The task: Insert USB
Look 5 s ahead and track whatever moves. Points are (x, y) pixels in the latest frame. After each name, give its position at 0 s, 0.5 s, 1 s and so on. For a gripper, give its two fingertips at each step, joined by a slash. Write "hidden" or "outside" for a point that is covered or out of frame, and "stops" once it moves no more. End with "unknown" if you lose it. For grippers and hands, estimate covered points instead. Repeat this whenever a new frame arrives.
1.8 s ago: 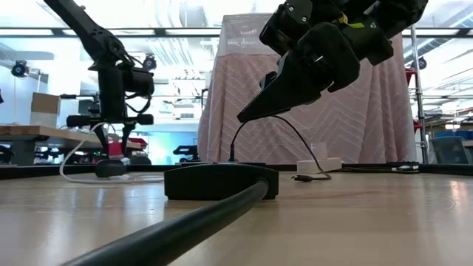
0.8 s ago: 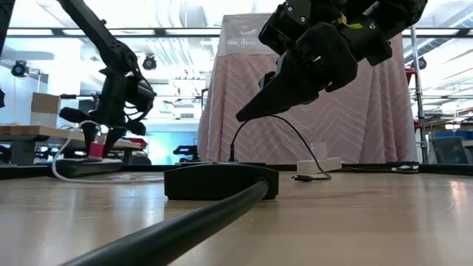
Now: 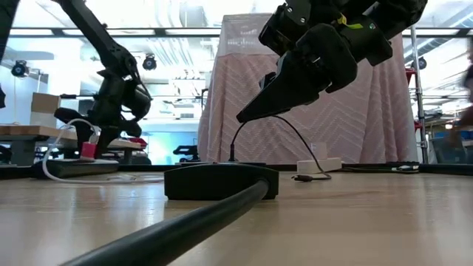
black power strip: (75, 168) (68, 169) (67, 169) (67, 169) (68, 169) (61, 170) (62, 169) (66, 168) stops
red USB charger: (88, 151) (84, 151) (82, 151) (82, 151) (84, 151) (78, 151) (79, 150) stops
robot's left gripper: (78, 159)/(89, 162) (72, 158)/(88, 163) (68, 149)/(87, 155) (75, 147)/(91, 150) (78, 153)/(89, 155) (69, 157)/(81, 161) (72, 146)/(87, 150) (80, 127)/(101, 130) (124, 100)/(139, 95) (169, 70)/(176, 59) (182, 57)/(182, 40)
robot's right gripper: (244, 115)/(238, 119) (244, 116)/(238, 120) (244, 116)/(238, 120) (244, 116)/(238, 119) (245, 117)/(239, 121) (246, 118)/(240, 121) (245, 118)/(239, 121) (245, 117)/(239, 121) (246, 117)/(239, 120) (270, 96)/(266, 96) (318, 96)/(326, 97)

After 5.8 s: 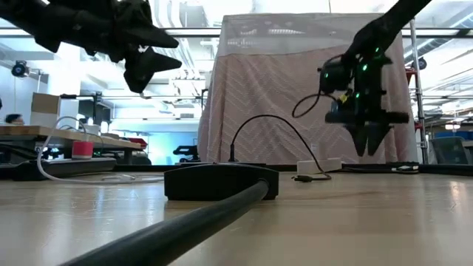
black USB cable with white tag: (381, 169) (391, 171) (400, 172) (403, 172) (406, 174) (412, 177) (412, 177) (412, 177) (405, 174) (358, 149) (288, 117)
short black USB cable: (281, 144) (281, 144) (282, 143) (285, 140) (286, 140) (289, 137) (288, 140) (287, 140) (287, 140) (285, 141) (280, 144)
robot's left gripper: (180, 64)/(177, 46) (181, 65)/(178, 49) (182, 64)/(179, 49) (184, 60)/(181, 44) (184, 59)/(181, 44) (184, 56)/(182, 42) (186, 52)/(183, 38) (186, 51)/(184, 39) (184, 45)/(182, 32) (175, 21)/(170, 9) (178, 30)/(174, 17)
robot's right gripper: (361, 157)/(370, 157) (370, 176)/(375, 175) (420, 166)/(420, 166) (402, 163)/(402, 163) (425, 178)/(425, 178) (393, 157)/(393, 157) (403, 163)/(392, 162) (415, 182)/(408, 182) (405, 179)/(405, 179) (353, 123)/(353, 123) (309, 76)/(310, 77)

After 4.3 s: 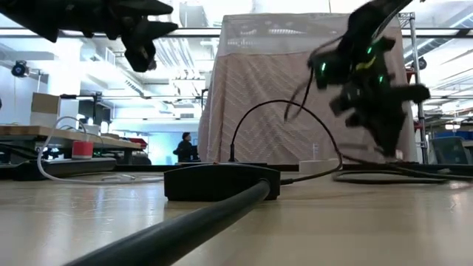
black USB cable with white tag: (399, 170) (297, 118) (275, 115) (274, 100) (279, 111) (282, 119) (285, 127) (284, 133) stops
robot's left gripper: (177, 25)/(173, 12) (177, 27)/(173, 15) (179, 31)/(174, 18) (178, 31)/(175, 20) (178, 31)/(174, 18) (178, 51)/(176, 44) (190, 65)/(190, 63) (200, 76)/(200, 76) (206, 89)/(206, 89) stops
robot's right gripper: (388, 153)/(387, 153) (317, 84)/(317, 84) (303, 54)/(303, 54) (298, 18)/(298, 18) (308, 70)/(308, 70) (314, 105)/(314, 105) (316, 127)/(316, 127) (316, 139)/(317, 139) (321, 139)/(321, 139) (320, 145)/(320, 145) (323, 147)/(323, 147)

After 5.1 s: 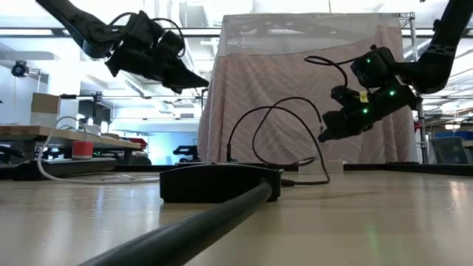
robot's left gripper: (208, 86)/(208, 86) (212, 78)/(212, 78) (200, 70)/(200, 69) (192, 50)/(191, 45) (169, 18)/(167, 12) outside (124, 27)/(120, 21) (126, 33)/(121, 26) (127, 36)/(123, 31) (136, 51)/(132, 46) (122, 58)/(117, 53)
robot's right gripper: (324, 148)/(324, 148) (329, 153)/(329, 153) (324, 145)/(329, 144) (315, 76)/(324, 77) (331, 15)/(327, 25) outside outside/(383, 19) (405, 29)/(378, 50) (401, 41)/(376, 61) (401, 47)/(378, 64) (396, 50)/(375, 66)

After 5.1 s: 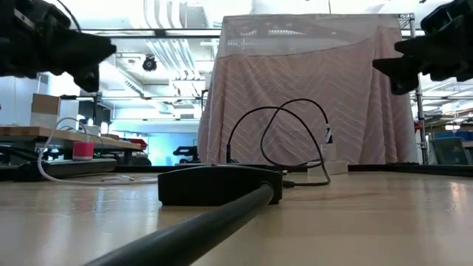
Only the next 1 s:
robot's left gripper: (117, 56)/(113, 51) (117, 63)/(113, 60) (119, 77)/(115, 74)
robot's right gripper: (394, 48)/(373, 63) (395, 59)/(373, 72) (394, 61)/(374, 73)

